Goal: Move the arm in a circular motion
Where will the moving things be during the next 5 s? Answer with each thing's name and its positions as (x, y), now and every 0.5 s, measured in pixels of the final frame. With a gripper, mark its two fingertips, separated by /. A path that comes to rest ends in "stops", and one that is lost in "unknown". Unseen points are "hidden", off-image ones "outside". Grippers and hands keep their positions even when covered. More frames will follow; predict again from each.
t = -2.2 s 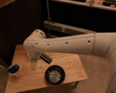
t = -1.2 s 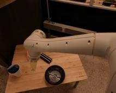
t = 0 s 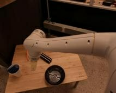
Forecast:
robot's right gripper: (33, 69)/(33, 54) (38, 64)/(39, 50) (52, 58)/(53, 47) (65, 63)/(67, 51) (71, 73)/(74, 59) (63, 74)/(64, 57) (47, 69)/(45, 52) (36, 58)/(33, 43) (42, 49)/(41, 36) (54, 50)/(55, 39) (66, 57)/(68, 46)

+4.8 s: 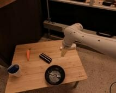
robot's right gripper: (62, 54)/(63, 43) (73, 63)/(75, 51) (75, 70)/(76, 56) (63, 71)/(62, 55) (44, 68)/(41, 51) (29, 61)/(25, 44) (29, 51)/(28, 36) (40, 49)/(41, 37) (53, 55)/(55, 43) (64, 64)/(67, 51) (70, 72)/(72, 58)

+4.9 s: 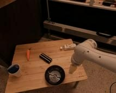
robot's right gripper: (70, 71)/(72, 57) (63, 73)/(64, 58) (45, 72)/(44, 55) (31, 63)/(28, 47) (35, 54)/(35, 40) (48, 54)/(50, 41) (61, 60)/(64, 48) (70, 67)/(74, 55) (66, 71)/(68, 56) (48, 71)/(48, 55) (31, 67)/(29, 50)

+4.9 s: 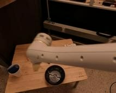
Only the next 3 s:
robot's right gripper: (34, 69)/(32, 52) (28, 60)/(27, 44) (39, 53)/(40, 40) (54, 55)/(56, 43) (66, 60)/(70, 49) (74, 68)/(79, 56) (69, 72)/(71, 58)

